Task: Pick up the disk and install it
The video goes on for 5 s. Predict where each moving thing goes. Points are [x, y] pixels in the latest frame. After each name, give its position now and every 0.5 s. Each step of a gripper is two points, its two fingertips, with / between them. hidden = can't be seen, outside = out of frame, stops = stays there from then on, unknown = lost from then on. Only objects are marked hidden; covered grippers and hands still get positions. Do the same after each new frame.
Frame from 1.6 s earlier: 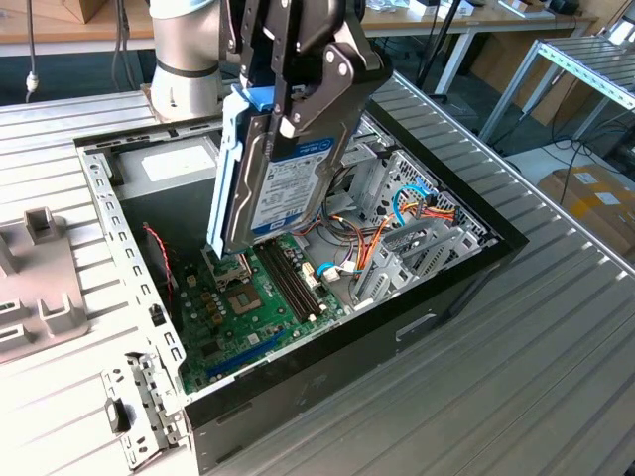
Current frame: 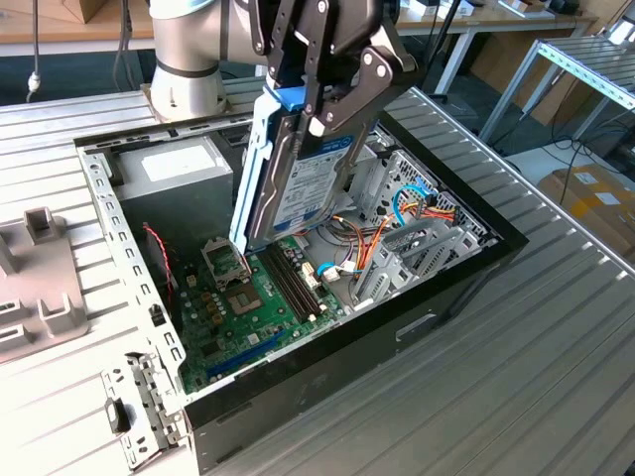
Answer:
hard disk in blue caddy: [304, 161] [309, 160] [315, 159] [321, 159] [326, 159] [331, 159] [335, 159] [339, 160] [343, 160] [348, 161] [352, 162]
gripper: [287, 129]/[309, 152] [292, 129]/[314, 152] [299, 128]/[321, 151] [304, 128]/[326, 151] [310, 129]/[333, 151] [314, 129]/[337, 151] [318, 129]/[341, 151] [324, 130]/[347, 152] [328, 131]/[351, 153] [332, 132]/[356, 153] [338, 133]/[362, 154]

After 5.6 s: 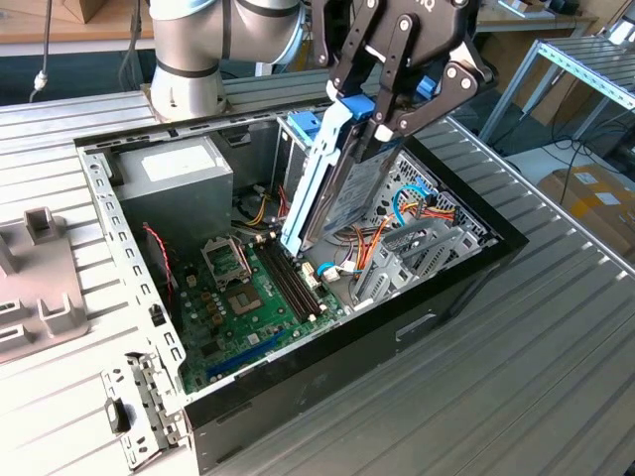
hard disk in blue caddy: [357, 164] [361, 165] [364, 166] [368, 167] [371, 169] [376, 171] [381, 174] [386, 176] [388, 178] [392, 182] [399, 185]
gripper: [342, 134]/[367, 155] [347, 135]/[371, 156] [351, 136]/[376, 157] [355, 138]/[380, 159] [358, 139]/[384, 160] [364, 141]/[390, 162] [372, 145]/[397, 166] [375, 147]/[399, 169] [376, 149]/[399, 172] [379, 152]/[401, 175] [387, 156]/[409, 179]

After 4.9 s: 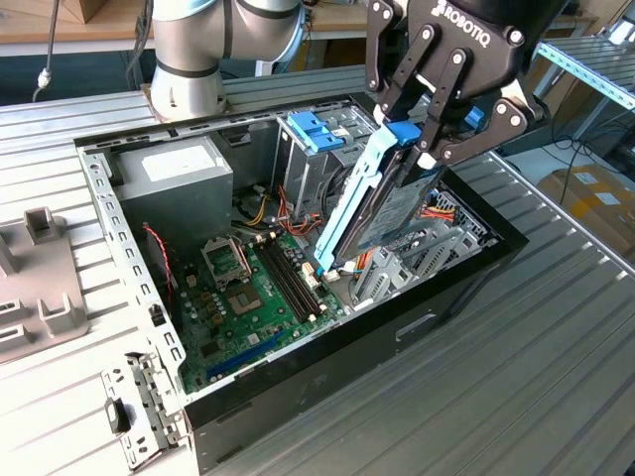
hard disk in blue caddy: [397, 184] [406, 188] [417, 190] [433, 191] [448, 192] [456, 192] [462, 192] [468, 192] [474, 192] [477, 190] [480, 188]
gripper: [385, 156]/[407, 179] [396, 158]/[419, 181] [403, 159]/[425, 182] [410, 160]/[433, 182] [450, 161]/[473, 183] [458, 162]/[481, 183] [466, 162]/[489, 183] [475, 162]/[498, 184] [482, 163]/[505, 184] [491, 163]/[514, 183] [497, 162]/[520, 182]

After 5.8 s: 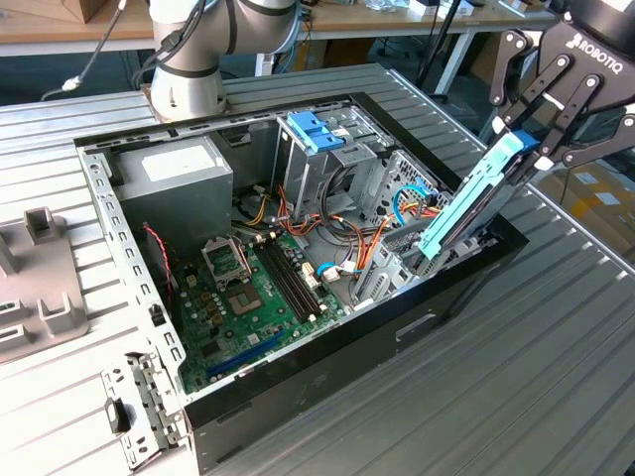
hard disk in blue caddy: [485, 184] [484, 186] [479, 183] [471, 178] [460, 174] [455, 173] [453, 174] stops
gripper: [496, 156]/[517, 175] [495, 158]/[517, 178] [488, 155]/[510, 174] [480, 149]/[500, 168] [467, 144]/[487, 162] [460, 144]/[479, 161] [459, 144]/[478, 162] [459, 145]/[477, 163] stops

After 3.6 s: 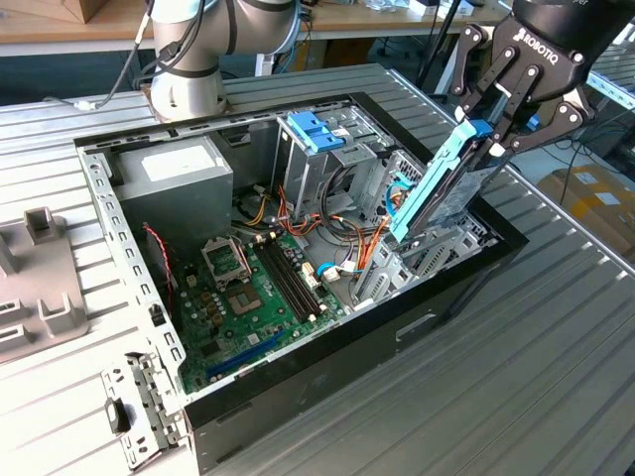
hard disk in blue caddy: [453, 175] [453, 176] [453, 177] [453, 179] [452, 181] [450, 183] [449, 185] [448, 188] [446, 191] stops
gripper: [459, 145]/[477, 163] [459, 148]/[477, 166] [458, 149]/[477, 167] [458, 150]/[477, 168] [456, 152]/[475, 170] [455, 155]/[474, 173] [454, 157]/[472, 175] [452, 160]/[470, 178] [451, 162]/[469, 180] [449, 165]/[467, 183] [448, 166]/[466, 184]

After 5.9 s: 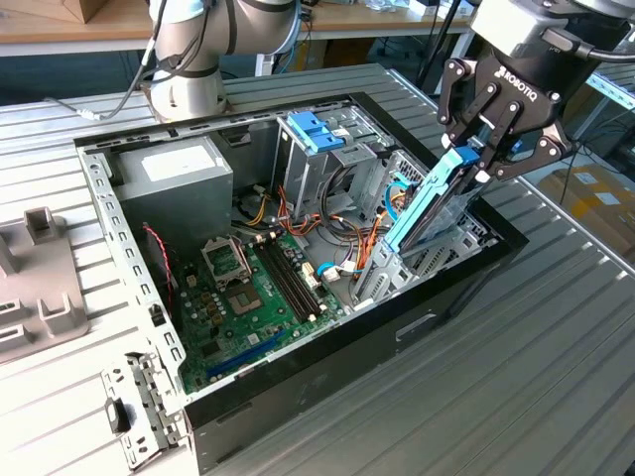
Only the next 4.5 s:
hard disk in blue caddy: [443, 197] [441, 199] [440, 200] [439, 202] [438, 204] [437, 205] [436, 207] [436, 208] [428, 220] [411, 250]
gripper: [447, 169]/[464, 187] [446, 171]/[463, 189] [445, 173]/[462, 190] [444, 174]/[461, 192] [442, 176]/[460, 194] [441, 178]/[459, 196] [440, 180]/[457, 198] stops

